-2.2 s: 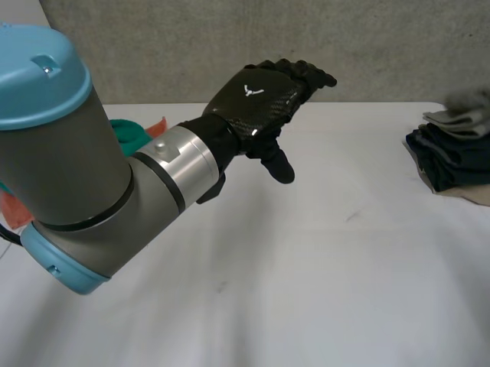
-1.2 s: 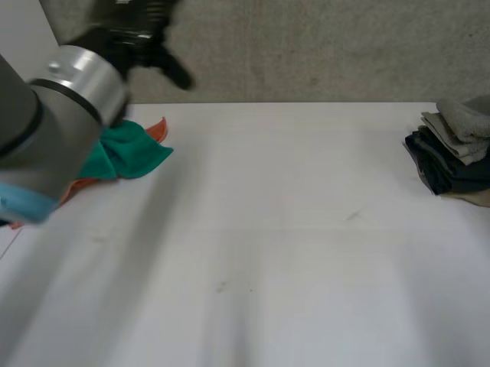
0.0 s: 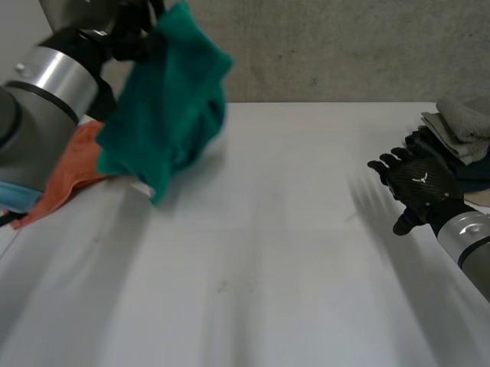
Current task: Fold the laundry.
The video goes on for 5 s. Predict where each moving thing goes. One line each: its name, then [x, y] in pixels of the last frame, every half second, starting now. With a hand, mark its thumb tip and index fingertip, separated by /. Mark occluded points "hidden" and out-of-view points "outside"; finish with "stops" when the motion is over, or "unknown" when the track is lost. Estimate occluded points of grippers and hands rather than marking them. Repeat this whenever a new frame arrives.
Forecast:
green towel: [165, 111] [217, 175] [261, 163] [313, 190] [295, 228] [295, 228] [295, 228] [298, 227] [301, 226] [297, 224] [282, 219]
left robot hand: [159, 45]/[162, 23] [221, 111]/[227, 92] [209, 112]/[215, 88] [184, 160]/[193, 121] [185, 235]/[198, 172] [201, 293]/[213, 233] [209, 293]/[219, 241] [217, 281]/[229, 233] [226, 268]/[238, 224] [222, 241]/[231, 204] [189, 182]/[191, 159]
right robot hand: [397, 231]/[371, 164] [332, 223]/[321, 162] [301, 164]/[300, 128] [360, 121]/[347, 89] [352, 217]/[327, 154] [359, 297]/[326, 228] [356, 295]/[325, 227] [356, 296]/[325, 228] [355, 296]/[325, 229] [348, 291]/[320, 226] [327, 273]/[306, 214]

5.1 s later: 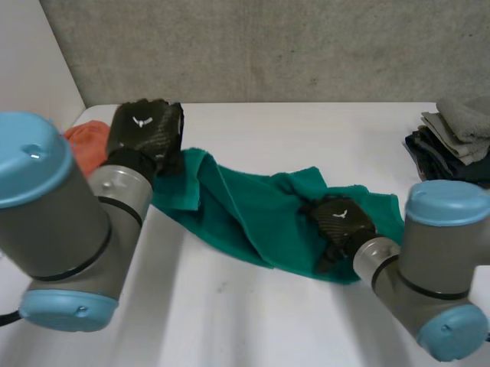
green towel: [277, 218] [264, 190] [264, 233] [262, 232] [261, 230] [263, 212] [278, 202] [274, 163] [260, 131] [274, 217] [274, 228]
left robot hand: [180, 165]/[180, 146] [166, 135]/[166, 119] [165, 199]/[164, 185] [160, 191]/[159, 178] [160, 189]/[160, 177] [148, 171]/[147, 159] [148, 158]/[151, 141] [144, 141]/[148, 122] [129, 150]/[135, 130] [124, 269]/[145, 235] [136, 246]/[160, 208]
right robot hand: [321, 268]/[302, 210] [366, 176]/[351, 151] [347, 199]/[308, 149] [347, 280]/[331, 227] [356, 272]/[344, 235] [423, 197]/[408, 174] [457, 155]/[436, 137] [431, 137]/[412, 118] [411, 141]/[393, 118] [445, 250]/[412, 219] [423, 211]/[399, 183]

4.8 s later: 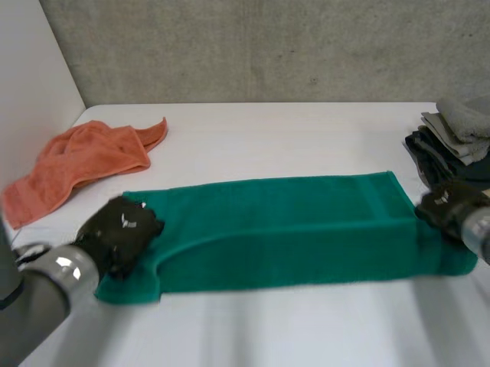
green towel: [281, 233] [264, 220] [264, 220] [262, 220] [260, 220] [274, 222] [296, 226] [310, 229] [309, 231] [308, 233] [297, 240]
left robot hand: [130, 268]/[158, 231] [145, 214]/[163, 174] [140, 241]/[168, 178] [123, 202]/[138, 151] [115, 191]/[126, 131] [120, 198]/[131, 127] [125, 196]/[137, 120] [145, 195]/[156, 124] [187, 198]/[195, 146] [228, 200]/[235, 167] [215, 213]/[224, 159]
right robot hand: [448, 237]/[420, 213] [385, 172]/[367, 138] [405, 236]/[371, 180] [407, 252]/[373, 194] [420, 244]/[393, 193] [391, 239]/[363, 195] [329, 241]/[295, 200] [305, 245]/[269, 207] [337, 255]/[308, 216] [368, 265]/[347, 224] [353, 247]/[328, 203]

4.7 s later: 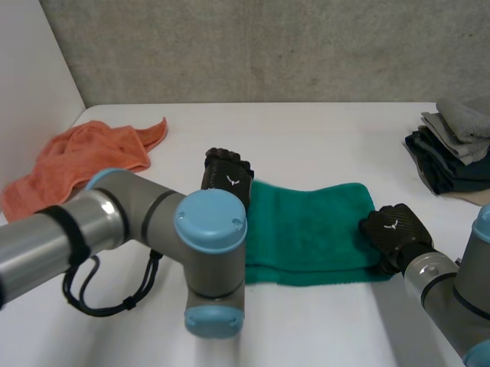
green towel: [308, 234] [289, 244] [286, 241] [286, 241] [286, 241] [347, 197] [408, 153] [469, 109] stops
folded grey towel: [470, 118] [470, 118] [470, 118] [470, 118] [470, 118] [469, 122] [468, 127] [467, 131] stops
left robot hand: [245, 201]/[250, 176] [194, 222]/[207, 148] [247, 195]/[262, 118] [249, 210]/[271, 133] [251, 226]/[279, 149] [269, 212]/[304, 127] [288, 198]/[328, 105] [306, 184]/[353, 83] [226, 173]/[260, 88] [145, 161]/[166, 93] [84, 151]/[94, 103]
right robot hand: [381, 268]/[363, 228] [335, 233]/[305, 186] [322, 213]/[304, 135] [315, 257]/[288, 185] [309, 302]/[272, 235] outside outside outside outside outside [359, 246]/[322, 181]

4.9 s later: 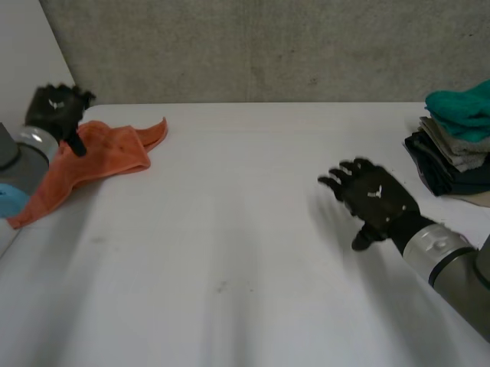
orange towel: [81, 164] [88, 155] [154, 152] [234, 150] [298, 189] [309, 189] [301, 167] [277, 207] [259, 232] [259, 221] [255, 218]
left robot hand: [81, 152]/[92, 97] [94, 148]/[102, 125] [127, 134]/[134, 118] [165, 118]/[171, 102] [190, 154]/[200, 124] [205, 229]/[220, 171] [211, 216]/[221, 169] [184, 180]/[193, 153] [169, 171]/[179, 149] [161, 160]/[170, 139] [139, 155]/[148, 135]
right robot hand: [357, 245]/[321, 180] [367, 251]/[329, 187] [366, 216]/[339, 167] [362, 172]/[349, 140] [345, 176]/[335, 154] [325, 156]/[313, 130] [318, 131]/[308, 99] [343, 199]/[317, 150] [367, 267]/[340, 205] [395, 250]/[378, 200] [423, 199]/[400, 161]

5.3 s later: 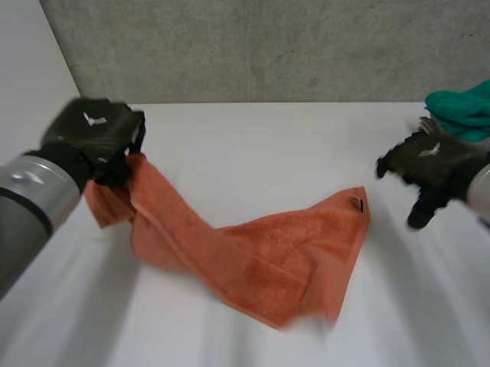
orange towel: [245, 245] [249, 232] [253, 220] [256, 208] [269, 189] [259, 69] [253, 190] [253, 191] [256, 198] [266, 217] [261, 226]
left robot hand: [126, 173]/[136, 154] [124, 165]/[133, 146] [122, 157]/[130, 138] [121, 150]/[127, 131] [137, 147]/[146, 124] [112, 65]/[116, 37] [132, 213]/[148, 157] [125, 232]/[154, 179] [138, 240]/[162, 203] [103, 226]/[114, 200] [123, 211]/[144, 172]
right robot hand: [415, 222]/[380, 172] [416, 208]/[386, 164] [418, 194]/[392, 157] [419, 180]/[398, 149] [406, 149]/[386, 124] [403, 66]/[395, 39] [372, 222]/[355, 195] [381, 223]/[365, 195] [399, 221]/[379, 193] [444, 211]/[417, 184] [414, 190]/[396, 165]

